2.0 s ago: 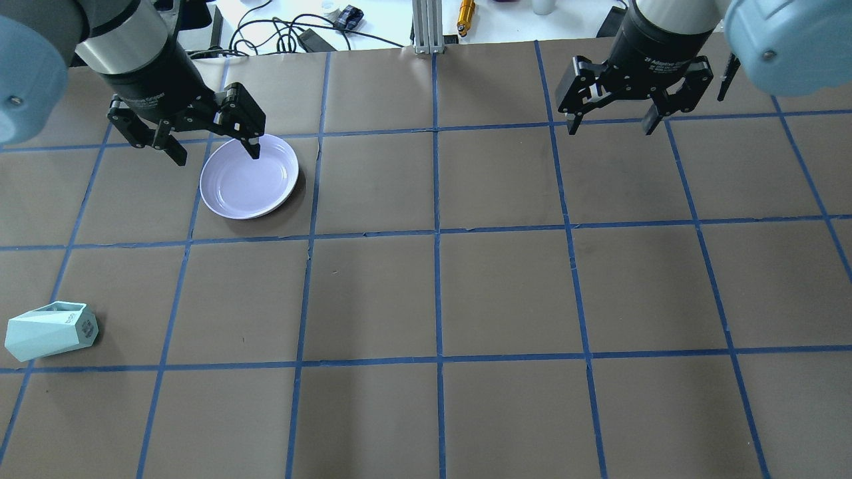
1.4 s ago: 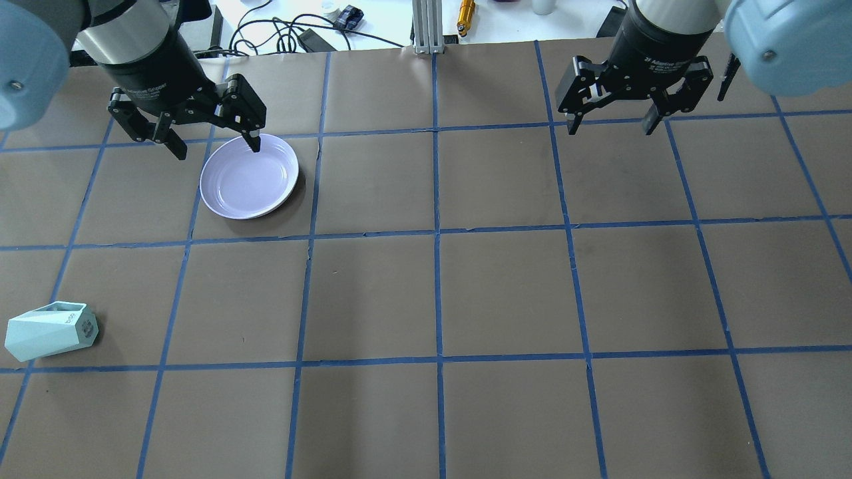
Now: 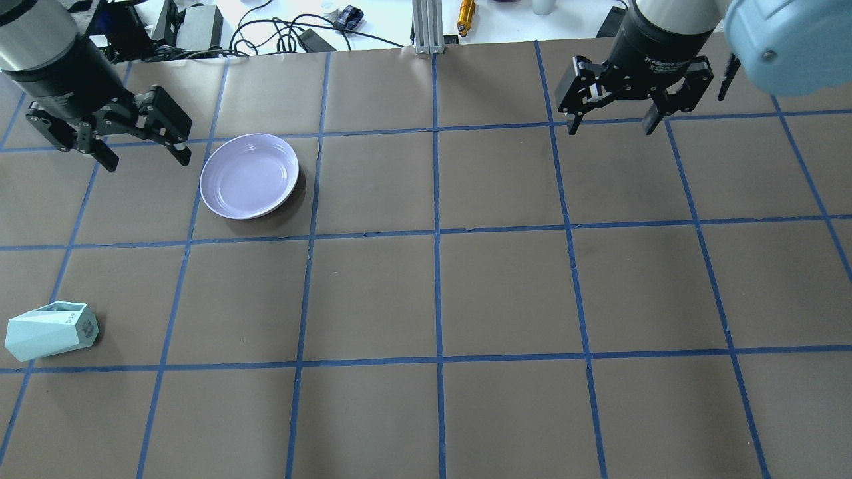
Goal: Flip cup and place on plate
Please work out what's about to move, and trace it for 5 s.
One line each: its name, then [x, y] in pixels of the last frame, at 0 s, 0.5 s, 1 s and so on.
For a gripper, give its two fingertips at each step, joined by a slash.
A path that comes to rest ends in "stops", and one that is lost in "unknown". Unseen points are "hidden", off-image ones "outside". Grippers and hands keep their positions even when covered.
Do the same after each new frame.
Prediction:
mint green faceted cup: [52, 330] [52, 330] [52, 330] [52, 330] [52, 330] [52, 330] [52, 329] [53, 329] [41, 322] [25, 277] [44, 221]
robot's left gripper: [118, 167]/[185, 162] [40, 190]/[102, 183] outside/[47, 211] outside/[10, 247] outside outside/[5, 300] [23, 325]/[26, 307] [39, 325]/[36, 314] [29, 318]/[29, 317] [5, 273]/[5, 272] [28, 213]/[29, 212]

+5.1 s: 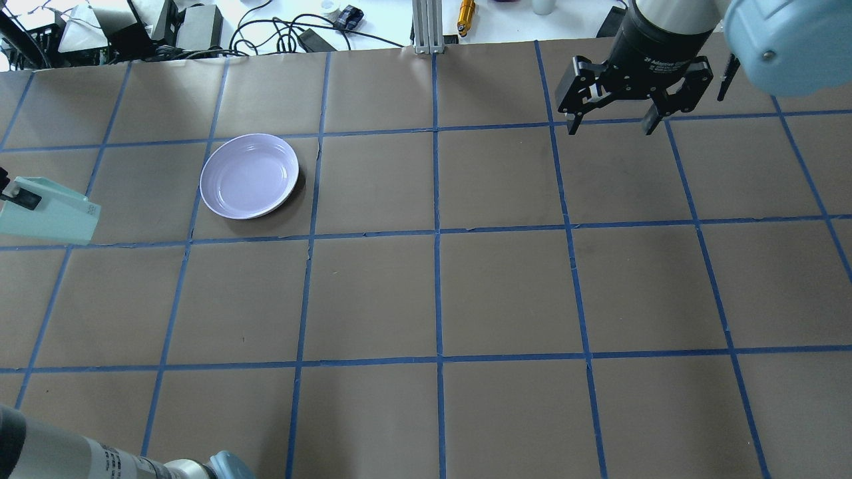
mint green faceted cup: [48, 212] [99, 195] [151, 179] [202, 163] [227, 168] [235, 172] stops
robot's left gripper: [37, 205]/[37, 205] [111, 169]/[112, 169] [178, 148]/[180, 149] [216, 161]/[218, 161] [240, 171]/[241, 171] [246, 175]/[247, 176] [230, 161]/[256, 176] [198, 142]/[239, 163] [171, 141]/[226, 155] [165, 163]/[229, 165] [201, 176]/[267, 174]

